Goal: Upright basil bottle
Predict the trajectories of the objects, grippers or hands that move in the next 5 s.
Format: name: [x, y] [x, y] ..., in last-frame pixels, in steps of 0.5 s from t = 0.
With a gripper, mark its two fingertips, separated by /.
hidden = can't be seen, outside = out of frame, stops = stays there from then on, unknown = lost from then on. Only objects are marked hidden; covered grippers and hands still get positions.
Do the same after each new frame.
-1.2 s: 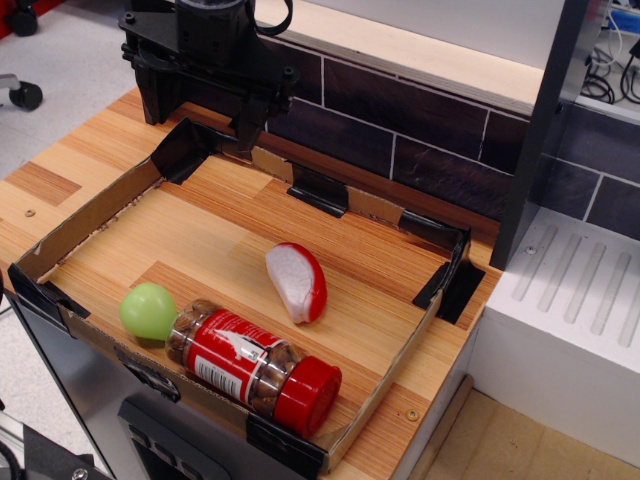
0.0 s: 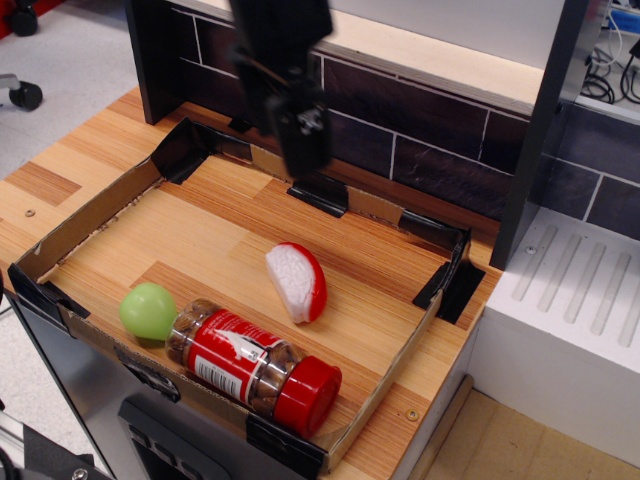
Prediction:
spice bottle with red cap and red label: [254, 367] [254, 367] [254, 367] [254, 367] [258, 362] [258, 361] [260, 359] [275, 351] [298, 342] [309, 342] [306, 347]
black robot gripper: [309, 175]/[270, 132] [314, 284]/[339, 231] [292, 351]/[355, 304] [300, 402]/[370, 347] [309, 424]/[364, 359] [306, 437]/[352, 370] [314, 439]/[346, 380] [307, 398]/[350, 333] [301, 357]/[356, 289] [296, 328]/[354, 260] [299, 259]/[355, 194]

